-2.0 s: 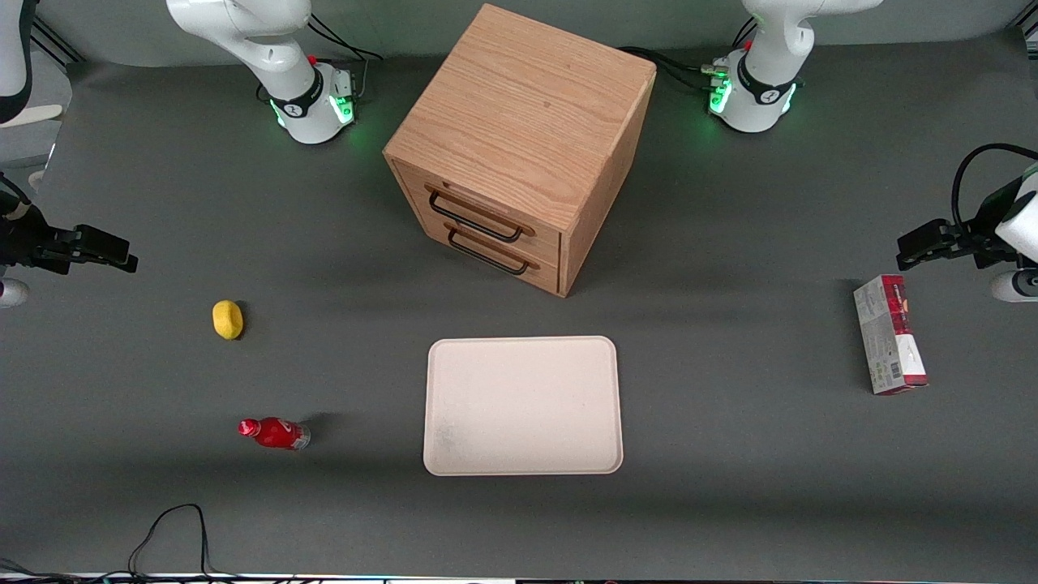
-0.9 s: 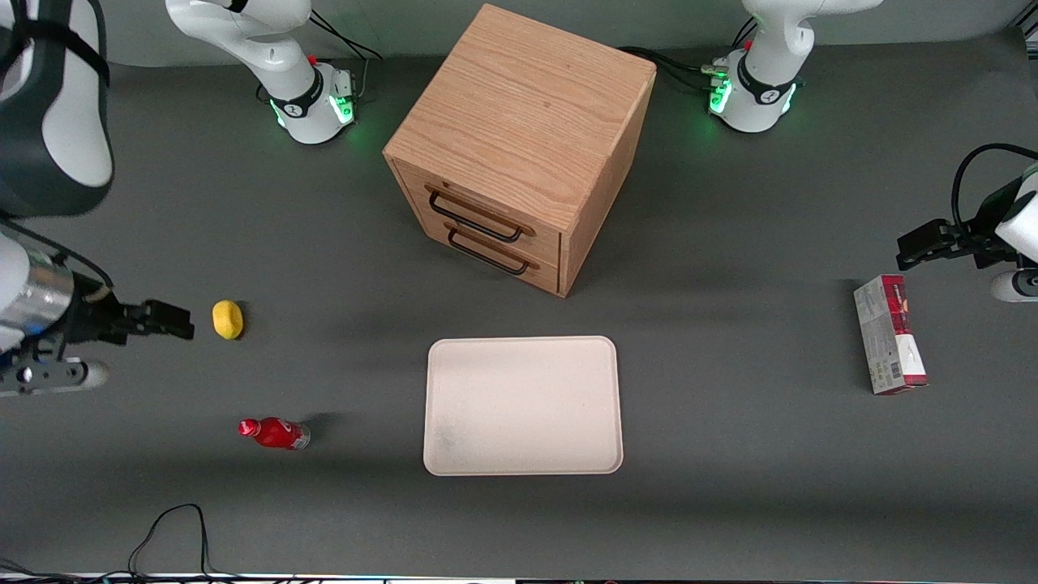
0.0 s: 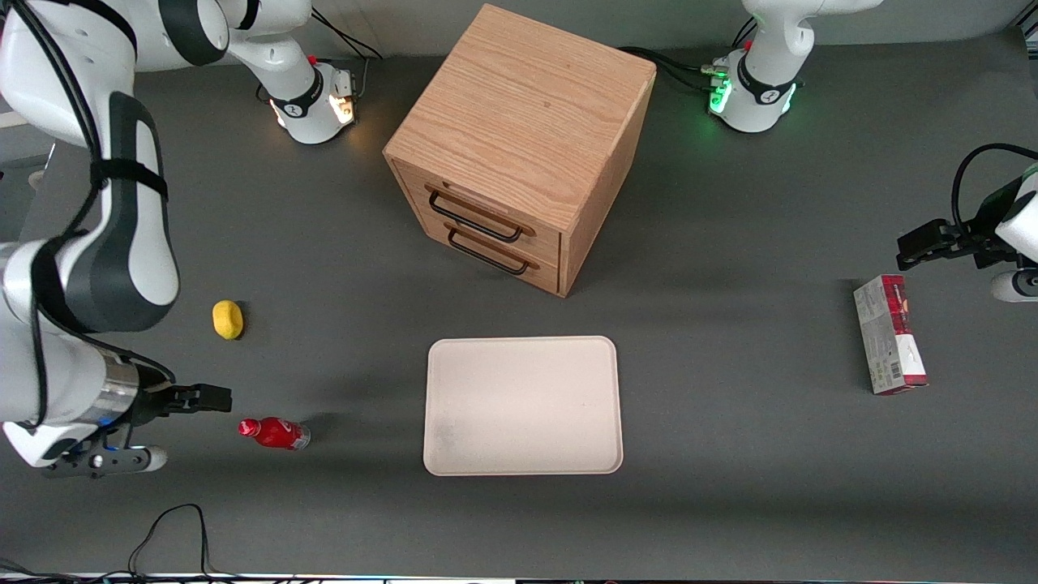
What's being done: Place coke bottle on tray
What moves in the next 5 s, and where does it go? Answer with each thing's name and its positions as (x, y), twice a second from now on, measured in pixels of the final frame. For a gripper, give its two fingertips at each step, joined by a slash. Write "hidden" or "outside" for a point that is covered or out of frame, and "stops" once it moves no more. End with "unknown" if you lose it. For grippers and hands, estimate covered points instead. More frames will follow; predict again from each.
red coke bottle: (276, 433) (276, 433) (276, 433) (276, 433) (265, 429) (215, 395) (200, 342) (343, 342) (425, 339) (443, 399) (452, 422)
gripper: (171, 410)/(228, 406) (210, 426)/(261, 422) (229, 433)/(278, 429) (246, 432)/(268, 430) (246, 434)/(263, 433) (172, 386)/(193, 384) (130, 330)/(153, 326) (309, 335)/(330, 326) (399, 317)/(418, 305) (422, 385)/(439, 375) (438, 408)/(453, 399)

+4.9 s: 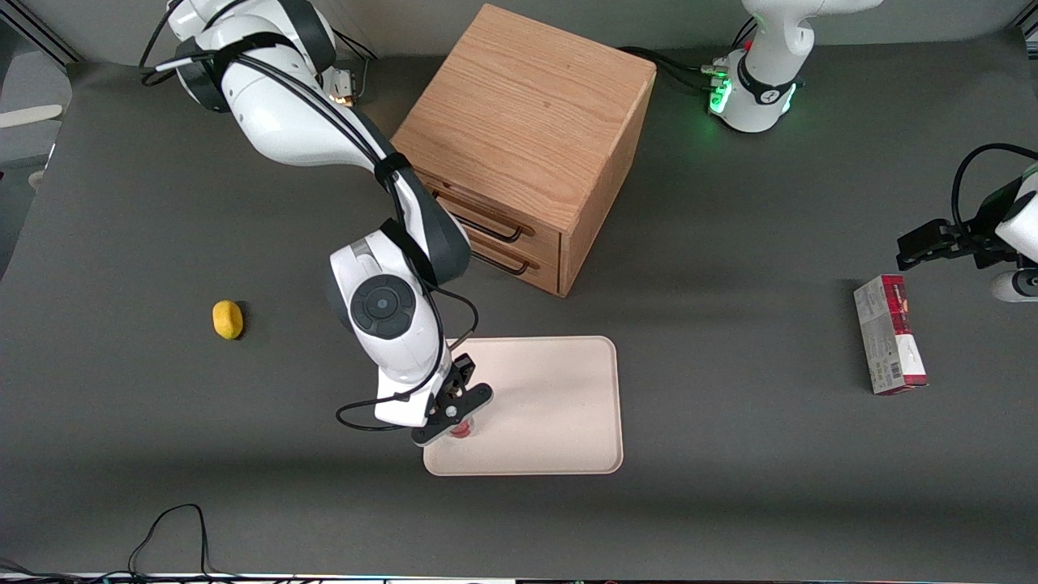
gripper: (437, 407)/(452, 397) (436, 412)/(451, 402) (423, 419)/(460, 395) (402, 405)/(451, 376) (292, 344)/(357, 316) (136, 324)/(206, 312) (77, 283)/(144, 279) (71, 276)/(138, 272) (67, 274)/(134, 271) (66, 270)/(133, 267) (79, 257)/(144, 254)

